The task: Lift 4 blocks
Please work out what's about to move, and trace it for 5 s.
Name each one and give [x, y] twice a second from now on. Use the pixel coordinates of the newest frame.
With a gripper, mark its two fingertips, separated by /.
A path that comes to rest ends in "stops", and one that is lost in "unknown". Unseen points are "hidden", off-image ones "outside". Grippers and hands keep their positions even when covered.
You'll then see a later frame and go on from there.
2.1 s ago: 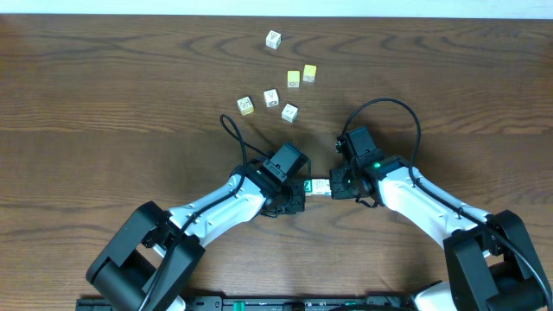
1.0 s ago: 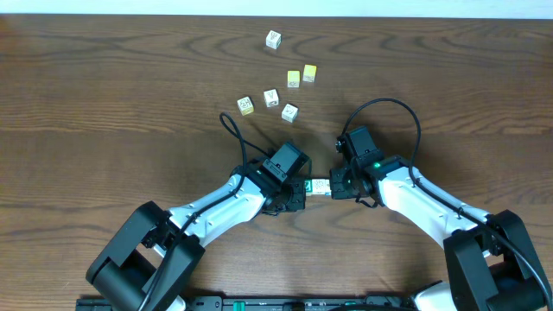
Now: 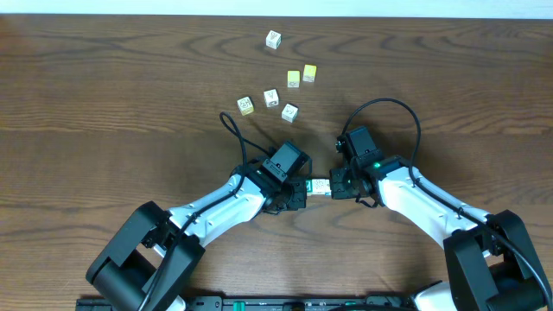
robot's left gripper: [308, 192]/[310, 192] [309, 191]/[311, 191] [311, 201]/[313, 201] [312, 198]/[313, 198] [289, 172]/[290, 172] [268, 163]/[269, 162] [277, 164]/[278, 164] [281, 171]/[282, 171] [293, 175]/[294, 175] [295, 176]/[296, 177] [297, 179]/[299, 179]

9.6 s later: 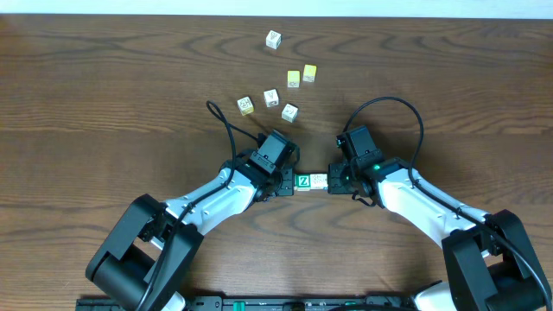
green number 4 block: [291, 182] [289, 182] [289, 181] [289, 179] [289, 176] [289, 175] [289, 172] [289, 170] stops
green letter Z block: [303, 182] [301, 182] [301, 181] [301, 180] [301, 177] [301, 175] [301, 172] [301, 170] stops
white picture block: [316, 181] [315, 181] [314, 180] [314, 178] [315, 176] [314, 173] [314, 170] [314, 166] stops
white block with blue side: [329, 181] [328, 181] [327, 180] [327, 178] [328, 175] [327, 172] [327, 168] [327, 164] stops
robot's left gripper: [296, 174]/[297, 174] [294, 174]/[295, 174] [294, 173]/[295, 173] [293, 171]/[295, 171] [294, 167]/[295, 167] [294, 166]/[295, 167] [294, 162]/[295, 162] [293, 161]/[294, 161] [294, 161]/[295, 161] stops
robot's right gripper: [335, 180]/[335, 180] [332, 179]/[332, 179] [332, 180]/[332, 180] [332, 175]/[332, 175] [333, 171]/[333, 171] [333, 170]/[333, 170] [333, 170]/[333, 170] [333, 168]/[333, 168] [335, 158]/[335, 158] stops

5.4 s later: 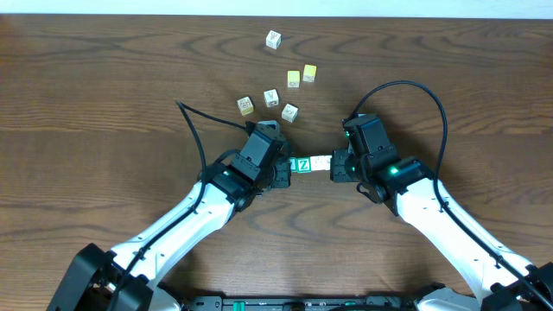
white picture block: [317, 163] [318, 163] [318, 163] [317, 161] [318, 160] [318, 158] [317, 157] [319, 156] [319, 155] stops
white block with blue side: [330, 162] [331, 163] [331, 163] [330, 161] [331, 160] [332, 158] [331, 156] [332, 156] [332, 154] stops
robot's right gripper: [337, 160]/[337, 160] [337, 161]/[337, 161] [337, 160]/[337, 160] [337, 157]/[337, 157] [338, 156]/[338, 156] [338, 151]/[338, 151] [338, 151]/[338, 151] [338, 152]/[338, 152] [339, 150]/[339, 150] stops

